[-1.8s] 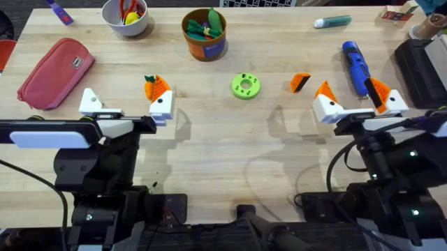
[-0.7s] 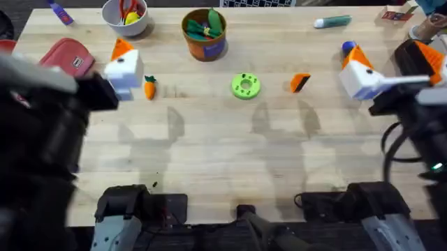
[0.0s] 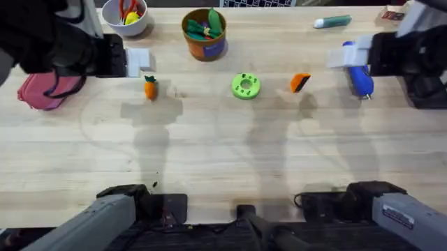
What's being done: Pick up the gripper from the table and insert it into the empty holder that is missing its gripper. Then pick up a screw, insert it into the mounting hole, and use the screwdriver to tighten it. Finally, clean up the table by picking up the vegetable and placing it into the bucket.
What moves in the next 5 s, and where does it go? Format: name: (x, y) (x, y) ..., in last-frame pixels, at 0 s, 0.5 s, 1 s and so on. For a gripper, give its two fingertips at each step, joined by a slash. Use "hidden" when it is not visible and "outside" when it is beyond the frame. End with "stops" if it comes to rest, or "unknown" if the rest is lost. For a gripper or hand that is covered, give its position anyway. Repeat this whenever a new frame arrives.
orange toy carrot: (149, 87) (149, 87) (149, 87) (147, 87) (138, 88) stops
left gripper: (81, 58)/(145, 61) (82, 60)/(145, 66) (101, 71)/(156, 80) (118, 80)/(163, 91) (130, 82)/(155, 91) (119, 62)/(146, 73) (99, 46)/(140, 61) (73, 62)/(142, 66) (73, 63)/(142, 66) (69, 52)/(139, 55) (65, 47)/(144, 42)
right gripper: (335, 57)/(386, 56) (331, 64)/(380, 63) stops

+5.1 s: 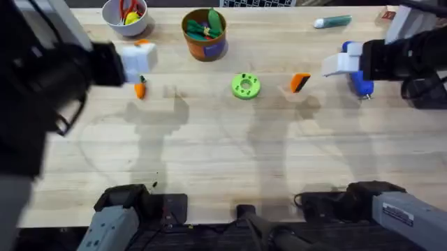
left gripper: (64, 46)/(145, 40) (111, 68)/(183, 78) (132, 75)/(198, 96) (153, 82)/(212, 114) (170, 89)/(225, 129) (174, 92)/(226, 134) (177, 96)/(228, 138) stops
right gripper: (331, 66)/(380, 65) (331, 66)/(380, 65) (331, 66)/(380, 65) (331, 66)/(380, 65) (331, 66)/(380, 65) (331, 66)/(380, 65) (331, 66)/(380, 65) (331, 66)/(380, 65) (331, 66)/(380, 65) (308, 73)/(351, 69) (291, 77)/(327, 72)

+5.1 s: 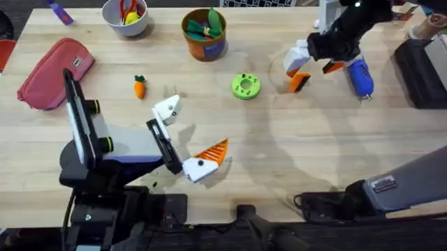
orange gripper finger with black pad: (300, 82) (300, 82) (300, 84) (279, 53) (240, 78) (216, 103) (197, 110) (192, 110) (188, 112) (185, 111) (182, 110)
right gripper: (289, 77)/(324, 73) (289, 82)/(311, 79) (298, 83)/(304, 83) (279, 51)/(284, 56) (244, 74)/(247, 81) (219, 98)/(223, 105) (201, 104)/(205, 111) (197, 104)/(201, 111) (191, 105)/(196, 113) (185, 104)/(190, 112) (180, 102)/(186, 110)

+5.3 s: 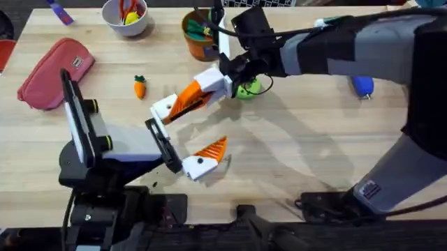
right gripper: (177, 101)/(183, 109) (177, 101)/(183, 109) (177, 101)/(183, 109) (177, 101)/(183, 110) (175, 99)/(187, 113) (192, 85)/(211, 97) (224, 69)/(252, 74) (242, 66)/(277, 62) (234, 73)/(263, 66) (235, 78)/(256, 73) (237, 78)/(250, 76)

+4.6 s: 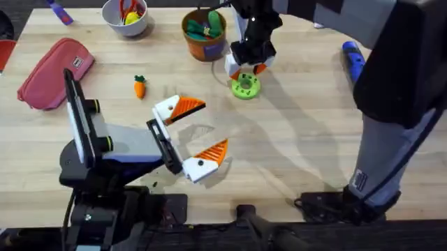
small black screw: (244, 75) (244, 75) (244, 77) (244, 77) (256, 43) hidden hidden (180, 85) (173, 91) (171, 95) (169, 97)
right gripper: (235, 79)/(255, 74) (238, 78)/(249, 76) (242, 78)/(245, 78) (242, 78)/(245, 78) (254, 43)/(257, 43) (210, 53)/(212, 56) (191, 68)/(191, 72) (180, 83)/(180, 87) (173, 89)/(173, 93) (171, 93)/(171, 97) (169, 95)/(169, 99)

